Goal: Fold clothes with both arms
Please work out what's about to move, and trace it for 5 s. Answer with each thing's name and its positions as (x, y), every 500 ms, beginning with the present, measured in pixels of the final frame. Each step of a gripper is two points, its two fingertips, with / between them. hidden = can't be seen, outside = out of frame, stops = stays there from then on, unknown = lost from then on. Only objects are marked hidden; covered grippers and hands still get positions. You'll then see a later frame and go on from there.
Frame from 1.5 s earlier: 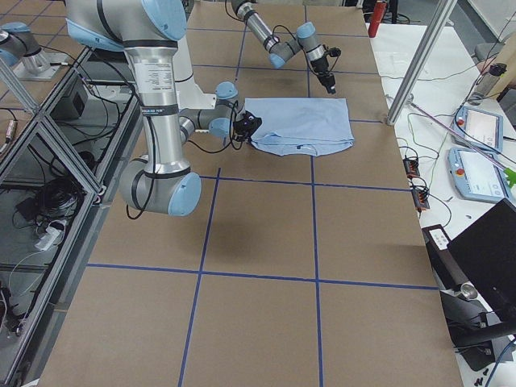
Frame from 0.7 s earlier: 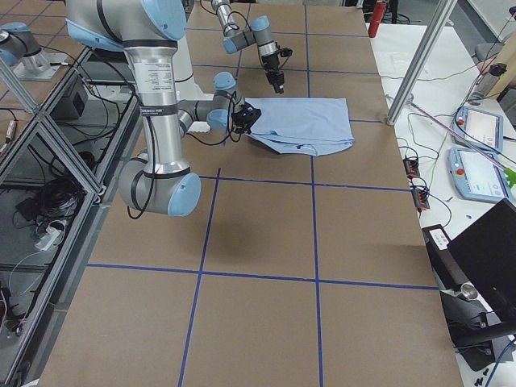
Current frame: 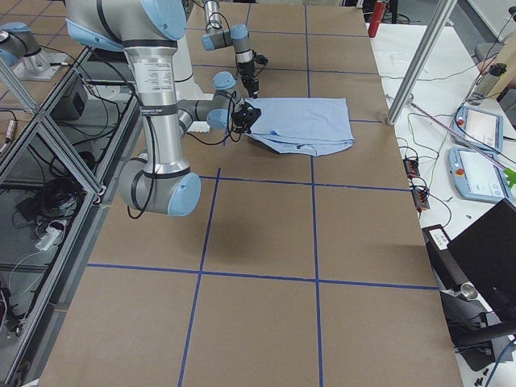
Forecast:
light blue shirt: (299, 125) (299, 125) (299, 125) (299, 125) (294, 123) (287, 121) (281, 120) (287, 121) (293, 123) stops
robot's left gripper: (252, 97)/(255, 99) (250, 98)/(253, 100) (246, 99)/(249, 101) (246, 100)/(247, 101) (244, 95)/(244, 95) (236, 75)/(236, 75) (253, 70)/(254, 70) (282, 74)/(282, 74) (303, 83)/(303, 83) (328, 86)/(330, 87) (326, 73)/(331, 77)
robot's right gripper: (249, 133)/(249, 133) (249, 133)/(249, 133) (249, 133)/(249, 133) (249, 133)/(249, 133) (249, 127)/(248, 127) (233, 111)/(233, 111) (247, 104)/(247, 104) (279, 108)/(279, 108) (296, 121)/(296, 121) (326, 132)/(323, 139) (341, 138)/(335, 155)

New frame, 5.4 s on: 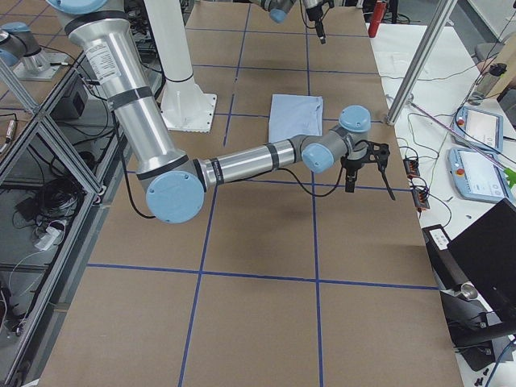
robot's left gripper: (324, 41)/(323, 46) (323, 1)/(320, 8) outside outside outside outside outside/(306, 0) outside/(303, 2) outside/(302, 2) outside outside
robot's right gripper: (352, 168)/(349, 189) (355, 194)/(357, 219) (347, 197)/(349, 223) (344, 195)/(347, 221) (341, 185)/(344, 210) (341, 177)/(346, 201) (335, 179)/(340, 203) (332, 184)/(337, 208) (325, 196)/(328, 220) (327, 203)/(328, 229) (323, 212)/(323, 239)

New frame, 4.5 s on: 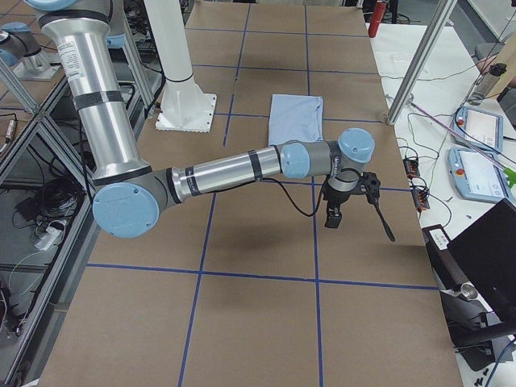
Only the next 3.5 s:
robot's right gripper: (327, 203)/(328, 228) (324, 212)/(323, 238) (315, 225)/(316, 252) (310, 230)/(311, 257) (312, 235)/(314, 262) (320, 232)/(322, 258) (327, 223)/(328, 250) (326, 223)/(327, 250)

